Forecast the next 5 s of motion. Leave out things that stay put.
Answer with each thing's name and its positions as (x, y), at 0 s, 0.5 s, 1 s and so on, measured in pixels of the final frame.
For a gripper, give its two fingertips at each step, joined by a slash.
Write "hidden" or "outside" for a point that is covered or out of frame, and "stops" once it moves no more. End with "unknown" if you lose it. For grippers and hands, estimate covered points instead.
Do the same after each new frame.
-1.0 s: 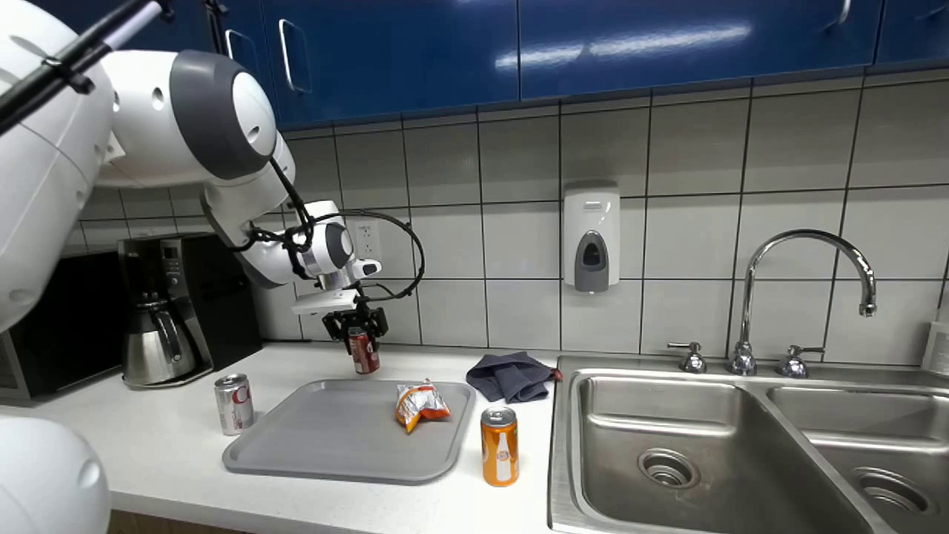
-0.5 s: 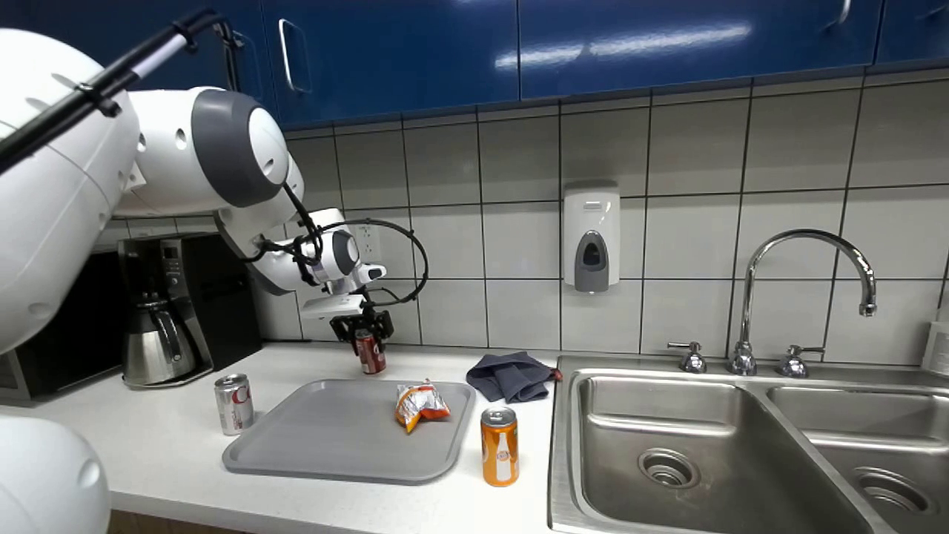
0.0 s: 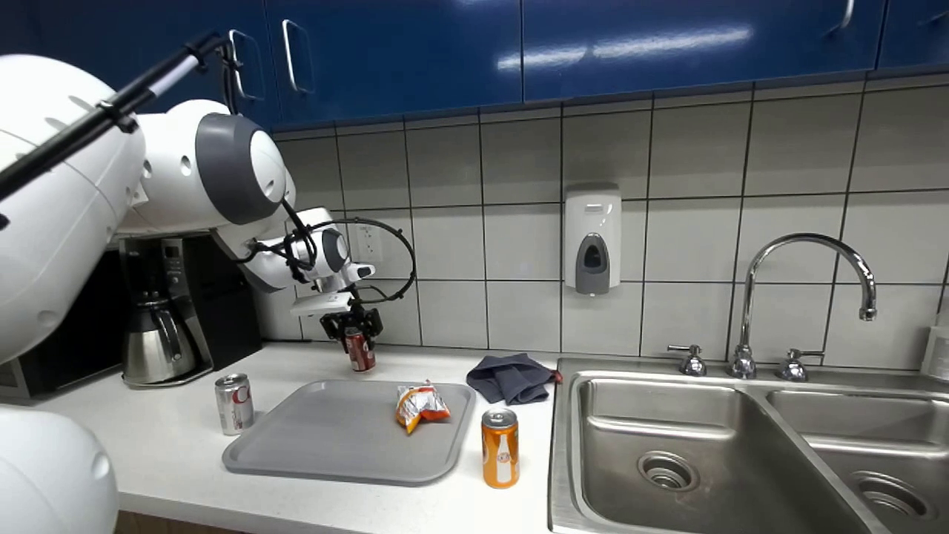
gripper: (374, 348)/(352, 351) (385, 352)/(363, 355) (387, 354)/(366, 356) (390, 351)/(362, 355) (391, 349)/(360, 353) (389, 341)/(359, 345) (386, 336)/(354, 340) (381, 342)/(349, 346) (377, 351)/(345, 356) (368, 362)/(334, 366) (361, 372)/(321, 376)

